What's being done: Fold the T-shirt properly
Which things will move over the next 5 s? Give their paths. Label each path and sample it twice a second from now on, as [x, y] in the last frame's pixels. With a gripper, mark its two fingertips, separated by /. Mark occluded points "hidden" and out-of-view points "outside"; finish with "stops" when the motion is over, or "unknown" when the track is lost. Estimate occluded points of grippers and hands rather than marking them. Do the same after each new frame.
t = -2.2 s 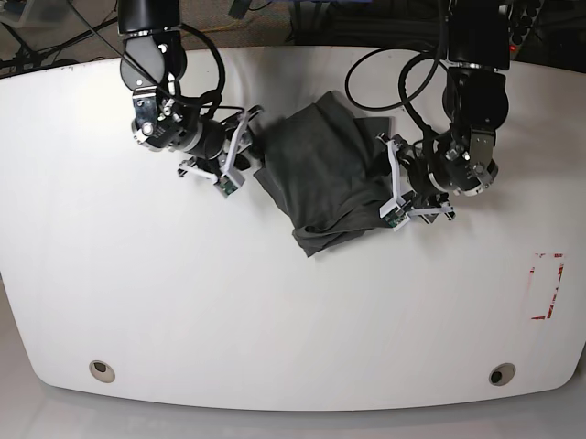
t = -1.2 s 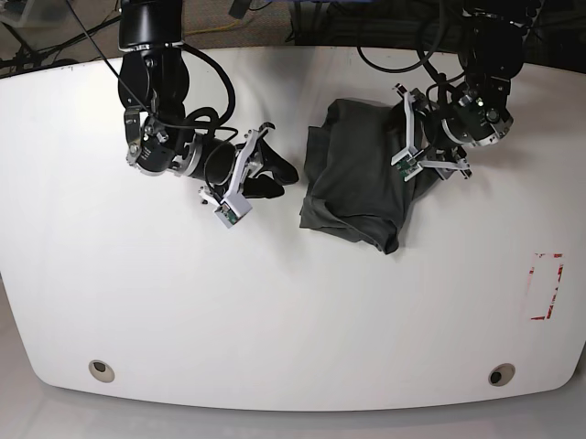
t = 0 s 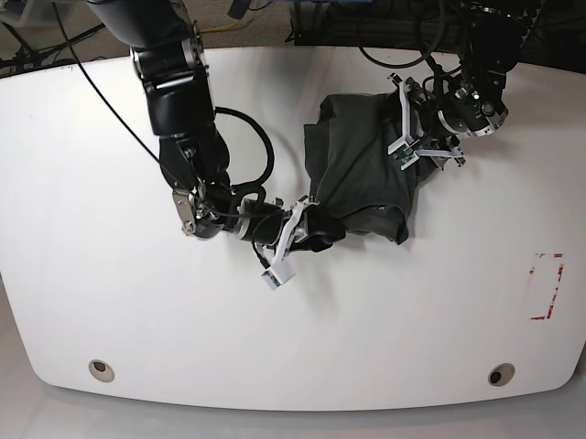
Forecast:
dark grey T-shirt: [363, 166] [363, 166] [363, 171] [367, 171] [371, 171] [371, 171] [371, 171] [370, 171] [369, 172] [369, 178] [374, 182]
robot's left gripper: [403, 152]/[382, 126] [404, 152]/[383, 127] [404, 160]/[383, 134] [393, 155]/[373, 128] [391, 153]/[371, 126] [391, 153]/[372, 126] [391, 153]/[372, 126] [390, 149]/[371, 122] [390, 150]/[371, 122] [389, 185]/[368, 155] [422, 235]/[397, 208]
robot's right gripper: [341, 224]/[331, 231] [319, 256]/[308, 262] [330, 192]/[320, 200] [336, 215]/[324, 223] [306, 244]/[295, 251] [337, 204]/[326, 211] [378, 187]/[368, 195] [368, 234]/[358, 239] [360, 251]/[349, 255] [341, 229]/[330, 238] [292, 205]/[281, 212]

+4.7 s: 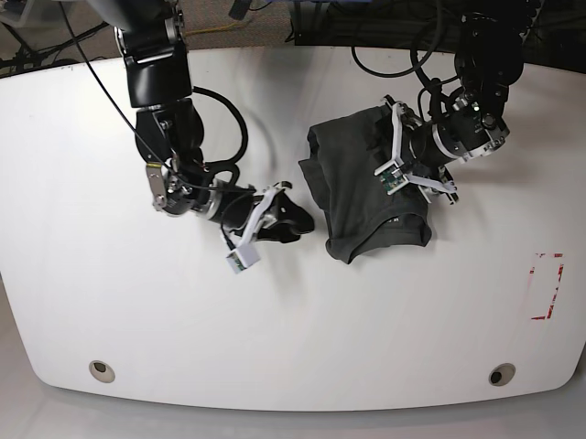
dark grey T-shirt: [369, 182] [378, 182] [379, 183] [378, 178] [385, 174] [384, 170] [380, 166] [380, 166] [380, 166] [380, 166] [417, 169]
robot's left gripper: [391, 190]/[370, 160] [403, 252]/[376, 226] [384, 258]/[358, 236] [348, 242]/[325, 220] [367, 251]/[342, 233] [407, 285]/[382, 266] [425, 273]/[398, 248] [415, 167]/[391, 142] [405, 189]/[378, 165] [405, 200]/[364, 191] [423, 185]/[384, 184]
robot's right gripper: [315, 230]/[304, 238] [304, 181]/[293, 189] [357, 165]/[346, 175] [357, 157]/[347, 165] [358, 152]/[347, 159] [354, 147]/[343, 155] [355, 150]/[344, 160] [321, 183]/[308, 192] [292, 172]/[280, 181] [267, 176]/[254, 183] [266, 174]/[253, 181]

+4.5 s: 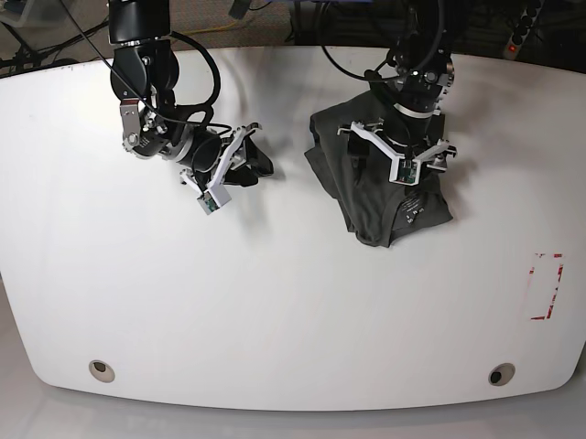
dark grey T-shirt: [380, 166] [417, 169] [454, 172] [483, 175] [483, 175] [486, 174] [490, 176] [490, 176] [491, 179] [532, 179] [578, 169]
robot's left gripper: [405, 200]/[364, 191] [423, 185]/[384, 184] [501, 196]/[458, 188] [521, 206]/[476, 199] [500, 181]/[458, 189] [527, 172]/[486, 185] [528, 191]/[484, 202] [540, 184]/[498, 197] [516, 176]/[477, 186] [549, 188]/[509, 189] outside/[563, 171]
robot's right gripper: [267, 176]/[254, 183] [266, 174]/[253, 181] [268, 174]/[255, 181] [277, 174]/[264, 180] [274, 171]/[261, 178] [274, 169]/[261, 175] [274, 168]/[261, 175] [274, 166]/[262, 173] stops

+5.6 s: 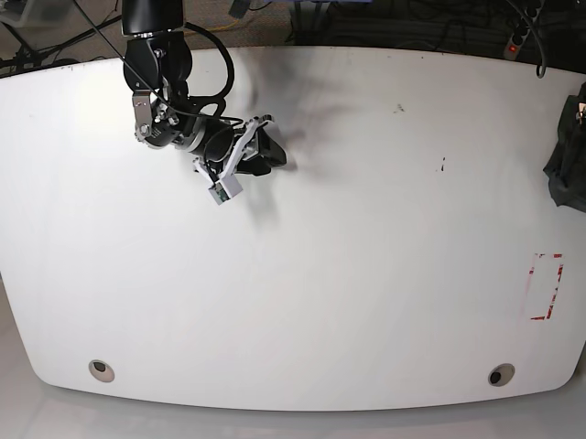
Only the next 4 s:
robot's left gripper: outside outside/[570, 212] [496, 236]/[451, 225] [472, 154]/[425, 140] [480, 48]/[435, 39] outside outside outside [434, 15]/[401, 13]
robot's right gripper: [281, 165]/[268, 172] [261, 180]/[248, 186] [188, 215]/[172, 219] [169, 155]/[153, 157] [170, 57]/[155, 59] outside outside outside [221, 14]/[209, 13]

